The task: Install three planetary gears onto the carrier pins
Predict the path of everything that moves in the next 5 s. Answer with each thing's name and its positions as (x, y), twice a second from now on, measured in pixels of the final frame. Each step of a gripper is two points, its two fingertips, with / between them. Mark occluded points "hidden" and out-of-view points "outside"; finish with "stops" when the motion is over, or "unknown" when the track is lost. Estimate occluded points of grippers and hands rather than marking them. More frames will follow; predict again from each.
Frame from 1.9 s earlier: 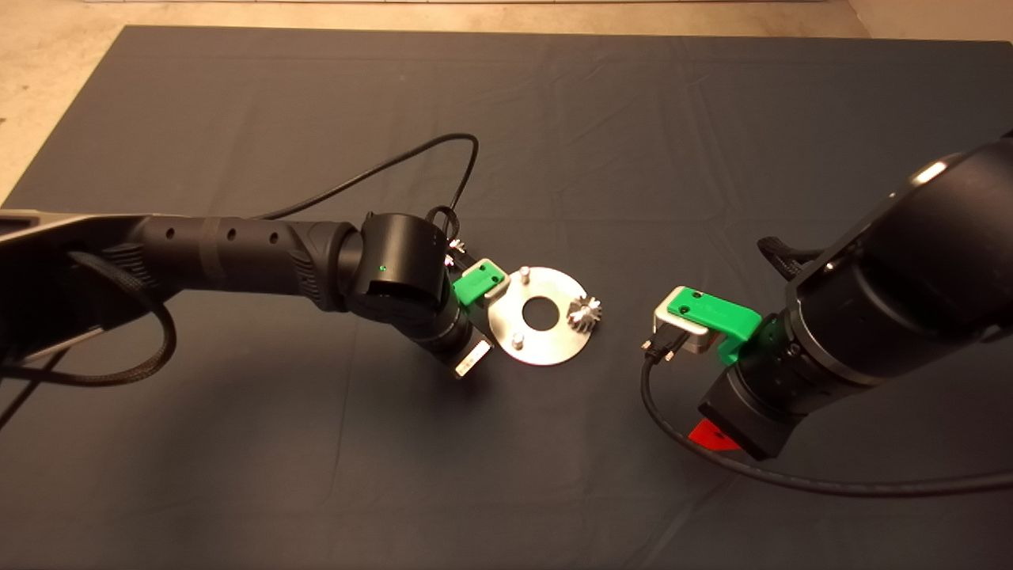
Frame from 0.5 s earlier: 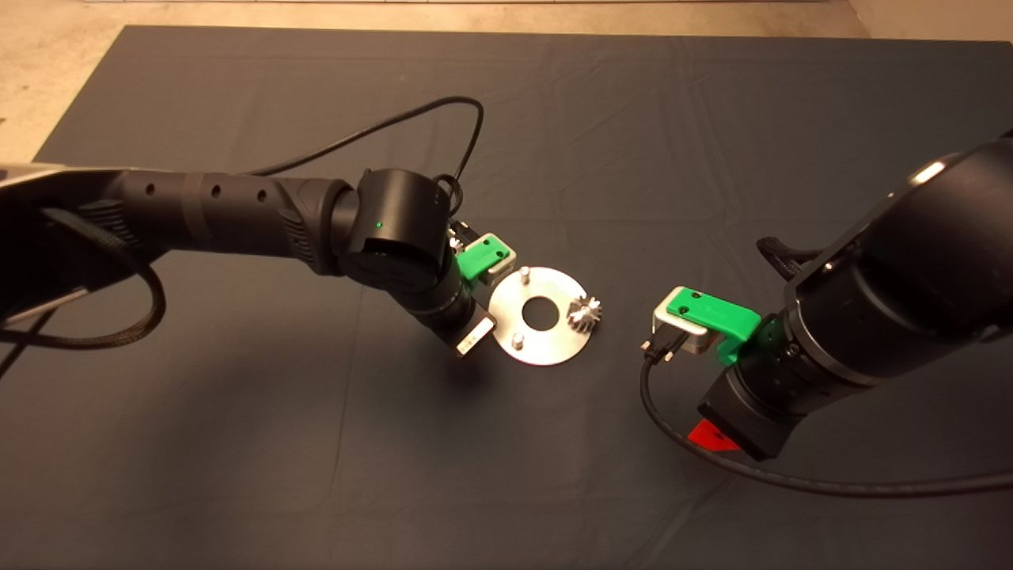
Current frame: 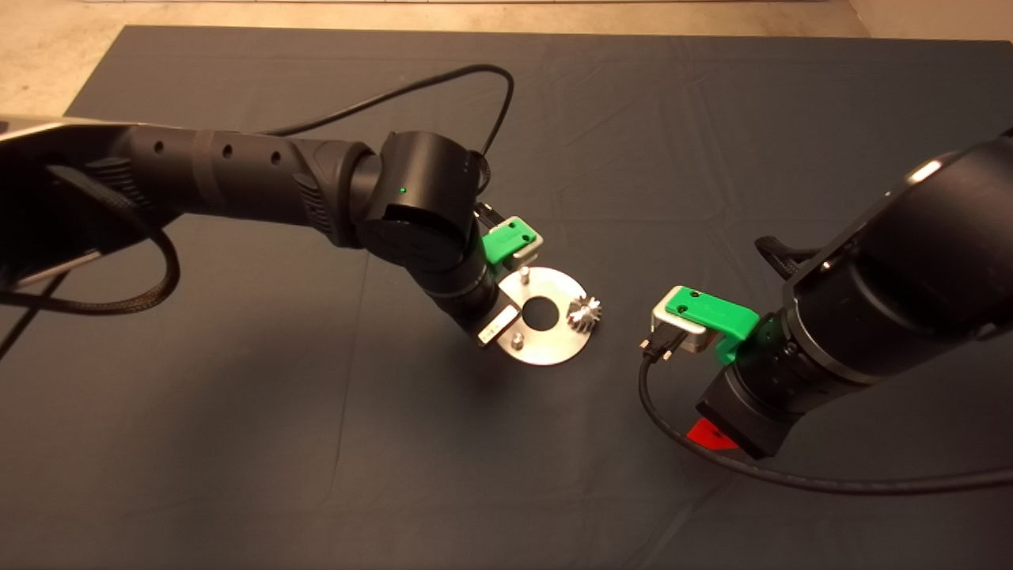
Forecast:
robot's left gripper: (470, 309)/(486, 324) (491, 317)/(507, 333) (502, 323)/(519, 338) (506, 325)/(522, 340) (508, 335)/(524, 350) (507, 324)/(523, 339) (506, 323)/(522, 337) (506, 331)/(521, 345) (508, 328)/(524, 341) (516, 330)/(532, 343) (518, 331)/(534, 344)

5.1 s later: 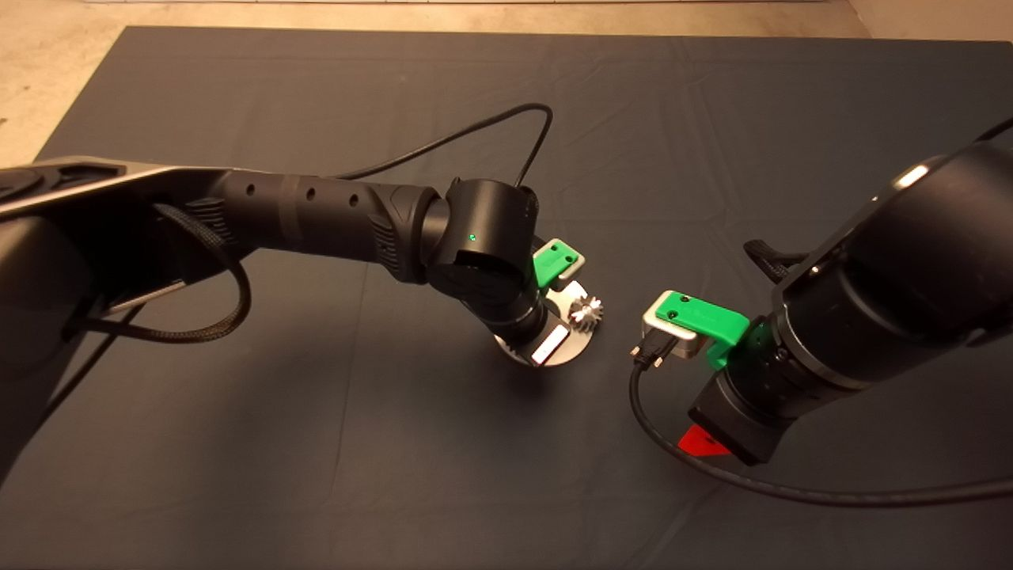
robot's left gripper: (518, 332)/(534, 344) (520, 343)/(536, 356) (519, 346)/(536, 358) (517, 344)/(537, 360) (514, 344)/(542, 366) (491, 321)/(519, 344) (472, 281)/(500, 305) (444, 251)/(468, 275) (425, 229)/(445, 253) (420, 243)/(439, 265) (432, 240)/(456, 267)

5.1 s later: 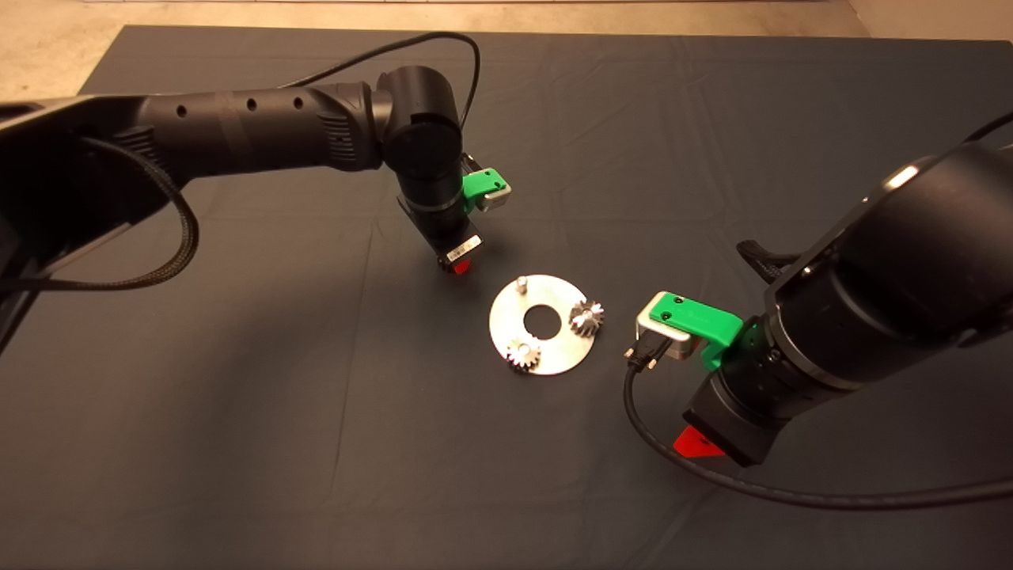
robot's left gripper: (438, 239)/(462, 267) (448, 239)/(472, 266) (442, 243)/(466, 269) (440, 236)/(464, 263) (443, 248)/(466, 274) (446, 248)/(468, 272) (444, 248)/(464, 270) (444, 250)/(459, 266) (445, 251)/(458, 265) (449, 261)/(460, 273) (452, 237)/(463, 251)

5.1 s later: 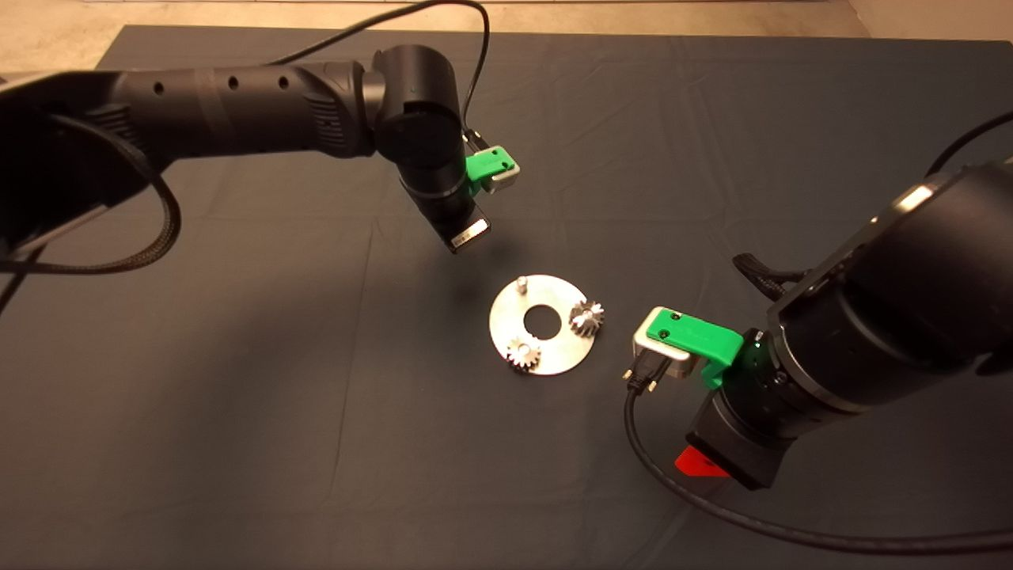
robot's left gripper: (451, 226)/(462, 240) (471, 229)/(484, 243) (490, 241)/(503, 254) (523, 274)/(537, 287) stops

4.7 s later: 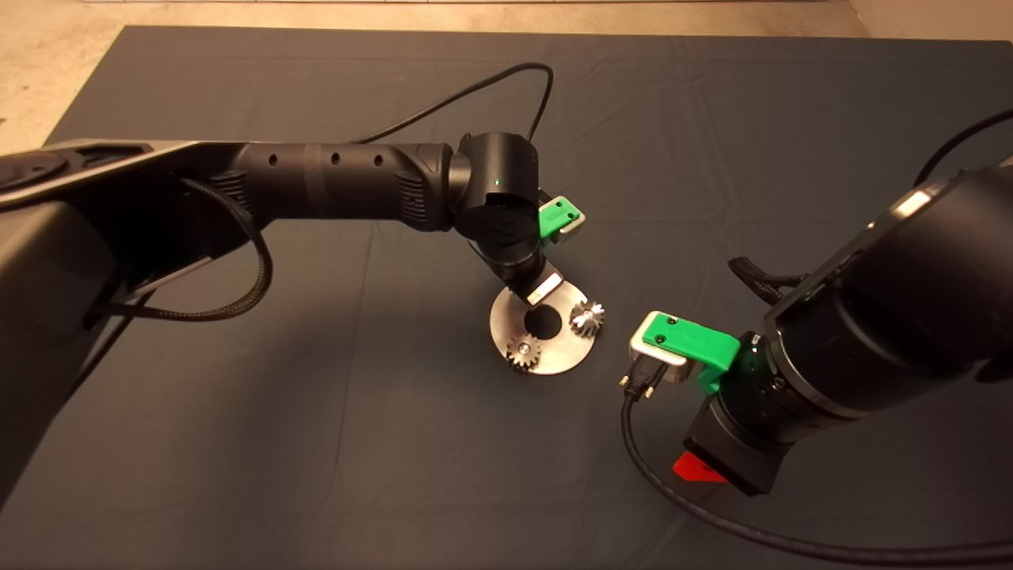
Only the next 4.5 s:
robot's left gripper: (517, 276)/(531, 290) (515, 274)/(533, 291) (512, 272)/(532, 292) (482, 277)/(502, 297) (411, 302)/(433, 321) (396, 353)/(421, 373) (308, 417)/(338, 443) (303, 438)/(336, 465) (349, 436)/(379, 470) (361, 436)/(391, 471)
robot's right gripper: (685, 470)/(711, 418) (685, 470)/(711, 418) (685, 470)/(711, 418) (685, 470)/(711, 418) (683, 475)/(711, 424) (684, 479)/(713, 429) (682, 481)/(712, 432) (621, 522)/(655, 468) outside/(618, 505) outside/(614, 511)

